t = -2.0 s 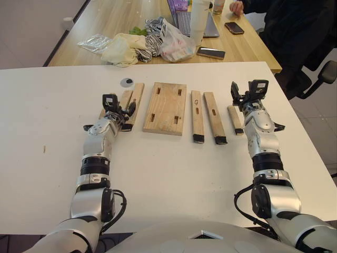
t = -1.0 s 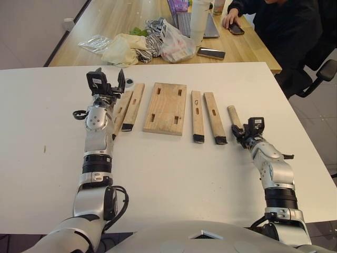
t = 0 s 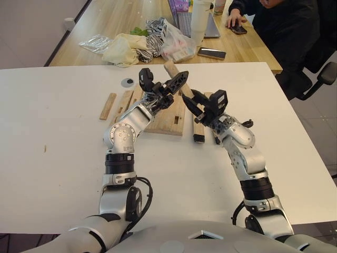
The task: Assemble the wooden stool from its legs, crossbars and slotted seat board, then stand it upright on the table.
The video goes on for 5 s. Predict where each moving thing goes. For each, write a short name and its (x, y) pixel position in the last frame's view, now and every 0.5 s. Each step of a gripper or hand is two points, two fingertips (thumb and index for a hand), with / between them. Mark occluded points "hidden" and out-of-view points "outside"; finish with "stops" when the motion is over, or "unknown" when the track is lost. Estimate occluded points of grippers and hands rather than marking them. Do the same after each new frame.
black-tipped wooden crossbar: (180, 83) (177, 86) (172, 89) (128, 83) (124, 87) (120, 91) (117, 93) (121, 89) stops
left gripper: (179, 73)/(189, 71) (173, 71)/(179, 68) (167, 73)/(172, 70) (120, 69)/(124, 66) (117, 74)/(121, 71) (114, 79)/(118, 76) (111, 81)/(115, 78) (115, 76)/(119, 73) stops
right gripper: (182, 94)/(191, 90) (180, 99)/(188, 93) (181, 100)/(191, 94) (186, 102)/(199, 95) (185, 104)/(197, 97) (185, 105)/(197, 98) (186, 106)/(198, 99) (185, 106)/(197, 99) stops
hand on the right: (263, 1)/(260, 0) (266, 43)/(264, 44) (243, 24)/(237, 30) (243, 24)/(238, 31) (243, 26)/(237, 32) (241, 26)/(236, 31) (244, 25)/(239, 30) (242, 26)/(237, 32) stops

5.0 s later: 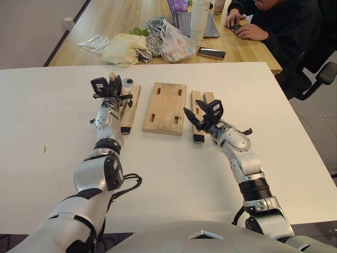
black-tipped wooden crossbar: (121, 90) (119, 93) (120, 100) (121, 99) (123, 99) (127, 94) (124, 68) (131, 55) (149, 60) (163, 61) (174, 65)
slotted wooden leg: (131, 109) (128, 112) (126, 117) (128, 117) (130, 116) (136, 109) (146, 80) (159, 65) (178, 69) (189, 71) (197, 76)
left gripper: (115, 77)/(119, 75) (113, 81)/(117, 79) (116, 89)/(121, 87) (118, 89)/(122, 87) (115, 94)/(126, 94) (122, 116)/(136, 119) (134, 100)/(145, 100) (147, 94)/(155, 92) (160, 100)/(166, 99) (165, 103)/(171, 102) (149, 96)/(156, 95)
right gripper: (183, 108)/(195, 100) (182, 109)/(193, 101) (182, 111)/(194, 103) (182, 111)/(194, 103) (182, 112)/(193, 104) (183, 111)/(195, 105) (188, 102)/(199, 98) (188, 90)/(198, 88) (180, 76)/(189, 74) (182, 67)/(190, 67) (189, 75)/(196, 74)
hand on the left: (244, 18)/(236, 26) (245, 21)/(239, 26) (242, 25)/(235, 32) (242, 22)/(235, 29) (242, 19)/(234, 27) (242, 18)/(235, 25) (242, 18)/(235, 25) (243, 19)/(236, 25) (246, 20)/(241, 26) (247, 21)/(242, 26) (245, 18)/(237, 25)

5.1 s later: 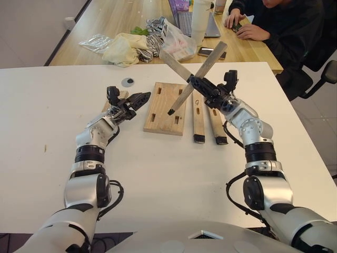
black-tipped wooden crossbar: (176, 66) (174, 76) (180, 84) (171, 92) (167, 97) (164, 100) (164, 100) (168, 104) stops
slotted wooden leg: (198, 78) (196, 87) (203, 98) (196, 97) (192, 98) (191, 101) (191, 101) (195, 102) stops
wooden leg with circle mark: (197, 116) (197, 116) (197, 116) (199, 116) (200, 116) (200, 116) (200, 116) (203, 116) (211, 77) (211, 21) (193, 24)
left gripper: (144, 93)/(151, 92) (145, 95)/(152, 94) (142, 94)/(148, 92) (144, 97)/(149, 95) (143, 102)/(151, 101) (140, 108)/(152, 110) (148, 116)/(161, 125) (139, 104)/(152, 110) (131, 58)/(144, 60) (152, 23)/(163, 24) (160, 7)/(172, 7)
right gripper: (190, 78)/(197, 77) (186, 90)/(194, 84) (193, 104)/(198, 94) (188, 106)/(194, 93) (192, 112)/(199, 97) (202, 120)/(209, 105) (195, 118)/(211, 115) (200, 129)/(214, 127) (210, 98)/(224, 96) (211, 54)/(228, 50) (199, 58)/(214, 50)
hand on the left: (244, 17)/(236, 25) (244, 19)/(236, 26) (244, 21)/(236, 26) (246, 22)/(238, 27) (245, 24)/(238, 27) (244, 25)/(236, 27) (244, 24)/(236, 27) (244, 24)/(237, 26) (244, 24)/(235, 26) (245, 21)/(237, 27) (244, 20)/(236, 26)

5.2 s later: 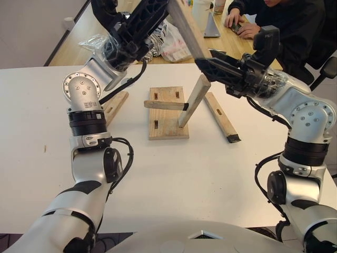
wooden leg with circle mark: (185, 25) (183, 29) (174, 31) (135, 37) (130, 68) (131, 82) (130, 89) (129, 95) (129, 98) (128, 102) (134, 102)
left gripper: (163, 0)/(175, 0) (164, 0)/(174, 0) (157, 0)/(166, 0) (131, 26)/(137, 23) (131, 68)/(138, 66) (131, 81)/(139, 82) (130, 87)/(138, 89) (129, 93)/(137, 97) (129, 97)/(137, 103) (128, 101)/(137, 109) (134, 101)/(143, 110)
right gripper: (194, 60)/(209, 50) (192, 63)/(205, 54) (192, 63)/(200, 54) (226, 39)/(235, 33) (236, 40)/(245, 36) (234, 48)/(242, 43) (231, 54)/(239, 50) (229, 61)/(238, 56) (232, 66)/(240, 62) (234, 71)/(243, 69) (235, 73)/(244, 72)

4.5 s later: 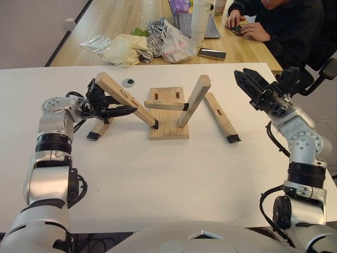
slotted wooden seat board: (168, 113) (169, 113) (171, 113) (173, 110) (176, 107) (175, 109) (175, 109) (177, 108) (179, 106) (180, 110) (171, 139)
black-tipped wooden crossbar: (166, 105) (168, 106) (169, 106) (173, 103) (179, 99) (178, 101) (178, 101) (179, 100) (182, 99) (189, 102) (193, 120)
slotted wooden leg: (194, 102) (196, 103) (197, 103) (201, 100) (206, 95) (205, 95) (204, 95) (205, 94) (208, 93) (213, 93) (200, 101)
wooden leg with circle mark: (128, 102) (134, 102) (140, 101) (147, 100) (154, 97) (154, 99) (155, 99) (157, 98) (159, 96) (166, 102) (193, 132)
left gripper: (128, 101)/(137, 109) (134, 101)/(143, 110) (141, 100)/(148, 111) (149, 98)/(155, 109) (156, 96)/(162, 107) (157, 98)/(163, 108) (154, 99)/(160, 112) (151, 99)/(156, 116) (142, 83)/(152, 96) (154, 76)/(166, 85) (174, 88)/(185, 101)
right gripper: (234, 71)/(243, 69) (235, 73)/(244, 72) (236, 76)/(245, 75) (249, 47)/(259, 47) (226, 26)/(242, 13) (168, 79)/(181, 49) (172, 94)/(178, 67) (174, 93)/(181, 66) (200, 37)/(217, 26) (213, 71)/(229, 64) (206, 114)/(219, 102)
hand on the left: (244, 18)/(237, 26) (244, 18)/(238, 26) (244, 18)/(239, 25) (245, 19)/(240, 25) (243, 19)/(237, 26) (236, 21)/(230, 29) (235, 22)/(228, 29) (236, 21)/(229, 28) outside (236, 16)/(232, 21) (238, 16)/(234, 22)
hand on the right: (245, 26)/(241, 31) (245, 26)/(240, 31) (244, 26)/(240, 31) (245, 26)/(240, 31) (244, 27)/(239, 33) (241, 30)/(235, 36) (240, 31)/(234, 37) (240, 30)/(235, 37) outside (240, 27)/(234, 33) (242, 27)/(237, 32)

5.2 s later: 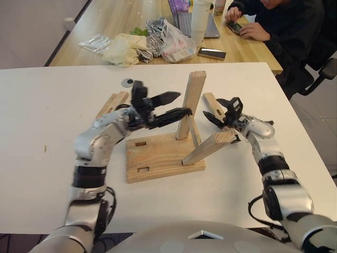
slotted wooden seat board: (165, 157) (165, 156) (172, 153) (178, 149) stops
black-tipped wooden crossbar: (194, 130) (178, 118) (167, 107) (169, 102) stops
slotted wooden leg: (190, 106) (162, 105) (142, 103) (144, 102) stops
wooden leg with circle mark: (209, 149) (199, 123) (192, 99) (193, 93) stops
slotted wooden leg: (108, 115) (108, 115) (108, 115) (108, 115) (112, 117) (117, 117) (118, 117) (118, 117) (118, 117) (118, 117) hidden
plain wooden crossbar: (107, 106) (107, 106) (107, 106) (107, 106) (107, 106) (107, 106) (107, 106) (107, 106) (98, 95) hidden (224, 2)
left gripper: (181, 94)/(191, 111) (158, 110)/(165, 127) (138, 117)/(146, 133) (117, 94)/(132, 101) (99, 101)/(114, 107) (98, 106)/(114, 109) (97, 110)/(112, 112) (94, 114)/(108, 116) (90, 104)/(99, 104) (154, 0)/(170, 0) (190, 0)/(210, 15)
right gripper: (203, 111)/(216, 99) (194, 126)/(208, 114) (191, 130)/(206, 119) (203, 118)/(220, 109) (202, 118)/(219, 109) (205, 119)/(221, 111) (205, 120)/(222, 112) (205, 120)/(222, 112) (209, 113)/(226, 105) (240, 0)/(255, 0) (226, 7)/(250, 0)
hand on the left: (239, 16)/(235, 22) (238, 18)/(234, 24) (240, 19)/(235, 26) (242, 19)/(235, 28) (244, 22)/(235, 28) (244, 20)/(238, 26) (242, 18)/(237, 26) (240, 17)/(234, 26) (243, 16)/(238, 24) (240, 18)/(235, 27) (244, 15)/(240, 19)

